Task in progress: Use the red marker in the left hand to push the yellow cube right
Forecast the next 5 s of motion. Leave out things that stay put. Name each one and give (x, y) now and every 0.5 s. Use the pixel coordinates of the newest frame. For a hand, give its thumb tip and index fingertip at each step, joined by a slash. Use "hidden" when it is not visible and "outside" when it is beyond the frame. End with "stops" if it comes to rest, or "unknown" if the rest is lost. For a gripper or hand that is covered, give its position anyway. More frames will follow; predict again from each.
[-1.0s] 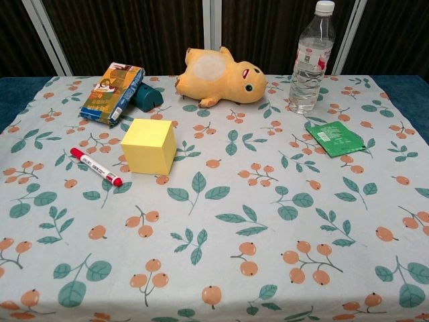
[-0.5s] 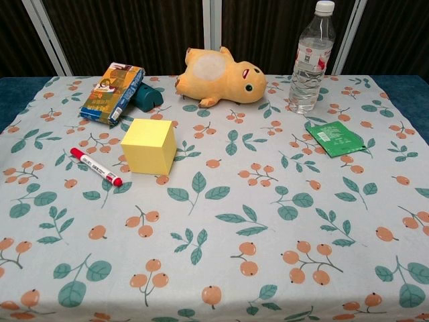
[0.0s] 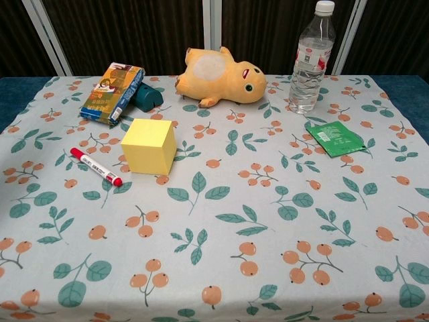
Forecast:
red and white marker: (96, 167) (96, 167) (96, 167) (91, 170) (90, 171) (90, 170) (90, 170) (84, 164) (64, 155) (66, 150) (97, 148)
yellow cube: (149, 146) (149, 146) (149, 146) (149, 146) (149, 146) (149, 146) (149, 146) (149, 146) (149, 146) (151, 146) (159, 146)
left robot hand: outside (54, 159)/(90, 121) (74, 174)/(104, 145) (74, 181)/(95, 159) (78, 178)/(92, 161) (85, 173)/(93, 161) (86, 173)/(91, 164) (81, 168)/(82, 160) (62, 160)/(63, 151) (65, 155)/(63, 146) (96, 153)/(96, 144)

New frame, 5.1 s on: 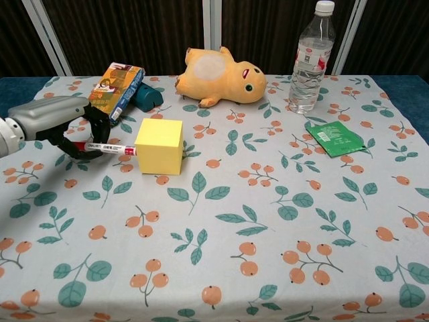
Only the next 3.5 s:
red and white marker: (103, 148) (127, 151) (152, 143) (183, 136) (206, 134) (176, 142) (115, 154) (109, 162)
yellow cube: (160, 146) (182, 146) (205, 140) (236, 135) (257, 131) stops
left robot hand: (102, 153)/(103, 144) (122, 156)/(123, 146) (146, 148)/(147, 139) (178, 142)/(179, 132) (204, 139)/(204, 130) (174, 147)/(175, 138) (112, 159)/(114, 150) (77, 146)/(92, 126)

